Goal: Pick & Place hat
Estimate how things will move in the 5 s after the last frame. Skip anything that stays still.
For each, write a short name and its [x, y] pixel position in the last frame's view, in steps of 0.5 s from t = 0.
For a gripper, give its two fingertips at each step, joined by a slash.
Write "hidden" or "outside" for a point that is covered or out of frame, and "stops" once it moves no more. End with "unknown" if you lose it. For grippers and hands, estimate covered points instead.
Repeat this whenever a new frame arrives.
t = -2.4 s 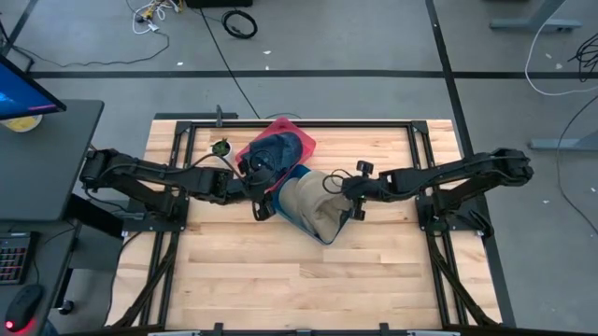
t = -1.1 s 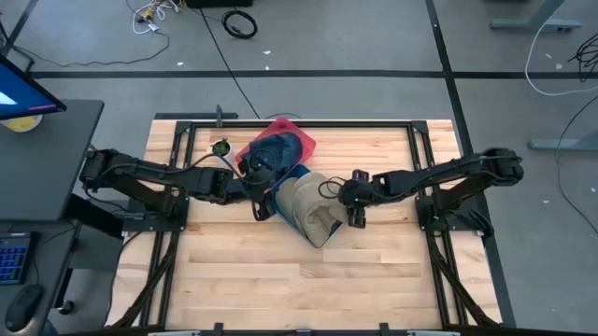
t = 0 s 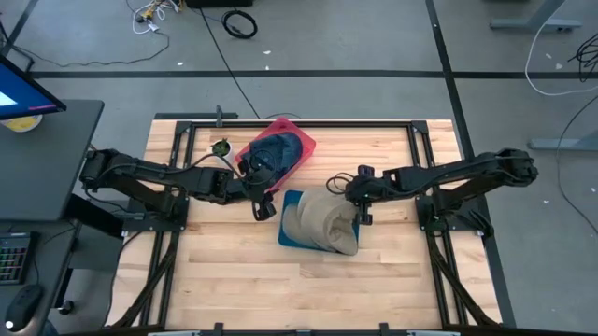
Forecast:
beige cap: [321, 221] [321, 221] [321, 221] [315, 230] [312, 240] [309, 246] [308, 250] [308, 255] stops
blue plastic tray: [319, 221] [318, 221] [318, 221] [312, 229] [309, 239] [305, 245] [305, 250] stops
robot's left gripper: [274, 180]/[279, 189] [274, 180]/[279, 189] [274, 180]/[279, 189] [274, 180]/[279, 189] [276, 181]/[280, 190] [292, 204]/[294, 214] [292, 228]/[293, 238] [295, 223]/[296, 232] [295, 220]/[297, 230] [296, 219]/[298, 228] [298, 225]/[298, 229]
robot's right gripper: [348, 198]/[348, 197] [348, 199]/[348, 197] [347, 200]/[347, 196] [344, 208]/[344, 208] [344, 220]/[344, 220] [341, 229]/[341, 229] [340, 233]/[340, 233] [337, 234]/[337, 234] [336, 255]/[336, 255] [336, 250]/[334, 248] [340, 248]/[336, 237]

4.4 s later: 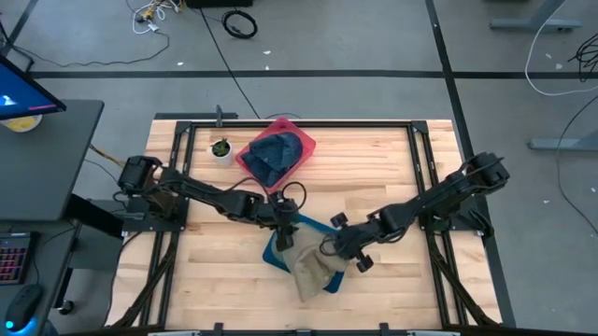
beige cap: [309, 259] [310, 259] [313, 257] [310, 246] [308, 240] [306, 236] [305, 231] [310, 222] stops
blue plastic tray: [307, 253] [307, 250] [308, 249] [309, 240] [309, 235] [308, 232] [307, 229] [310, 219] stops
robot's left gripper: [296, 219]/[298, 229] [295, 218]/[296, 223] [306, 250]/[306, 250] [310, 233]/[310, 233] [309, 233]/[309, 233] [307, 243]/[307, 243] [317, 254]/[317, 254] [316, 239]/[316, 239] [308, 231]/[308, 232] [271, 196]/[271, 196] [244, 182]/[244, 183]
robot's right gripper: [335, 250]/[334, 249] [340, 248]/[336, 238] [350, 243]/[345, 230] [333, 259]/[331, 252] [327, 243]/[327, 242] [328, 240]/[328, 239] [323, 236]/[322, 236] [324, 235]/[324, 235] [338, 217]/[338, 217] [365, 193]/[365, 193] [380, 186]/[380, 185]

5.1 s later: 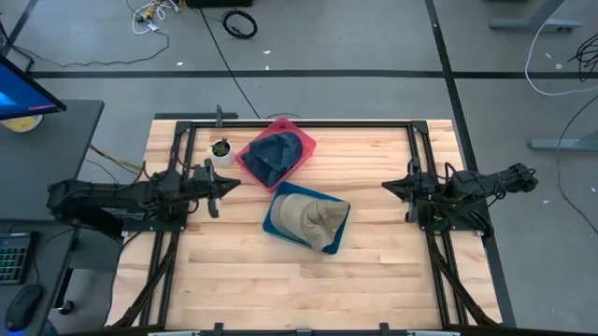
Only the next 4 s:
robot's right gripper: [382, 185]/[382, 184] [381, 186]/[381, 186] [380, 188]/[380, 188] [374, 196]/[374, 195] [372, 208]/[372, 208] stops

